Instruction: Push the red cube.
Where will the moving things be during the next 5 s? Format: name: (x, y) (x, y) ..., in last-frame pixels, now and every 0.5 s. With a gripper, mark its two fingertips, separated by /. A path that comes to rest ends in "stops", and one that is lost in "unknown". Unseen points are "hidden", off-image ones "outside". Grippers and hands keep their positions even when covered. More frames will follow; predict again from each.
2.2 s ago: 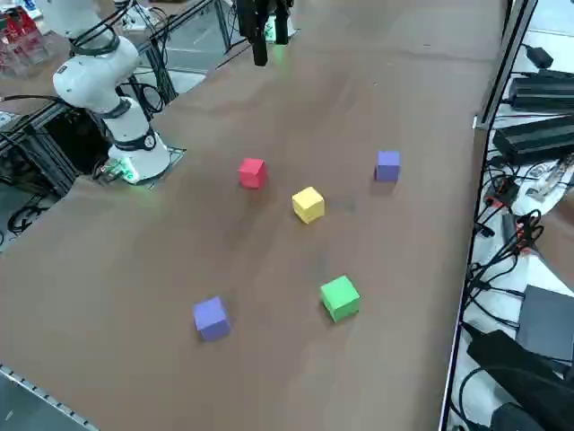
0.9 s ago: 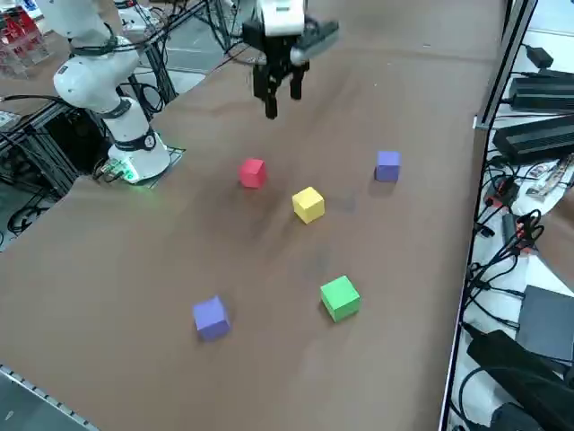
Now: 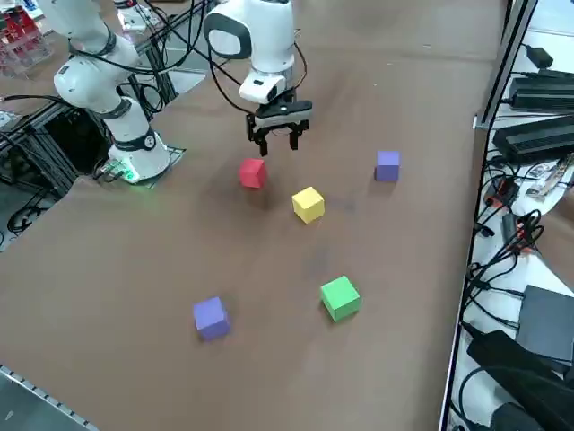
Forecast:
red cube: (253, 173) (253, 173) (253, 173) (253, 173) (253, 173) (253, 173) (253, 173) (251, 176) (243, 185) (232, 199) (220, 213)
gripper: (264, 155)/(295, 149) (265, 152)/(290, 153) (265, 153)/(286, 156) (261, 151)/(279, 155) (252, 156)/(269, 160) (252, 161)/(267, 164) (252, 166)/(266, 169) (251, 169)/(264, 173) (246, 179)/(260, 183) (236, 193)/(250, 198) (223, 208)/(236, 213)

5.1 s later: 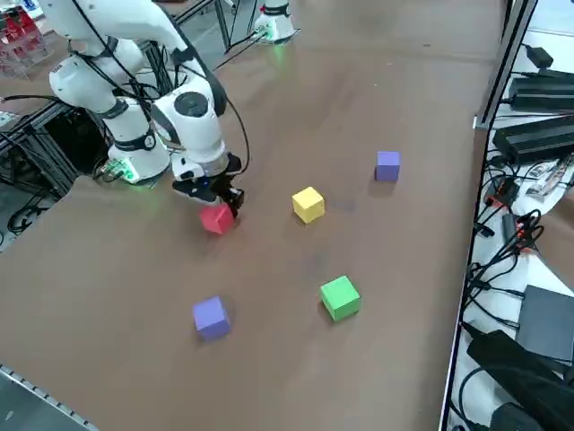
red cube: (217, 216) (203, 230) (188, 243) (174, 256) (167, 267) (164, 276) (161, 282) (159, 288) stops
gripper: (220, 211)/(233, 216) (206, 222)/(220, 228) (195, 235)/(209, 240) (179, 249)/(194, 253) (168, 261)/(183, 264) (169, 268)/(184, 272) (166, 278)/(182, 282) (159, 274)/(185, 281) (160, 245)/(192, 250) (184, 194)/(222, 191) (211, 156)/(246, 138)

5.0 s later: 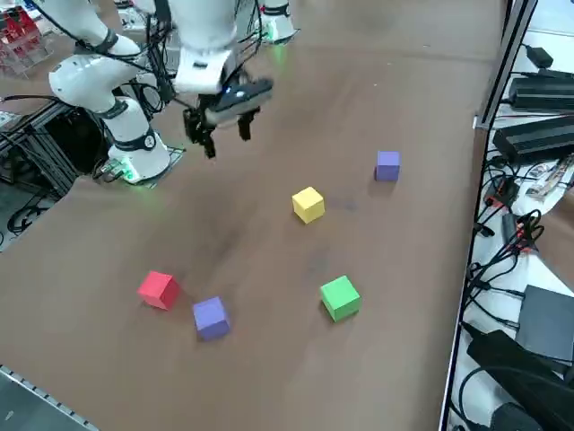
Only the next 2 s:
gripper: (211, 156)/(246, 138) (248, 125)/(275, 102) (282, 80)/(303, 57) (283, 69)/(302, 47) (280, 63)/(299, 42)

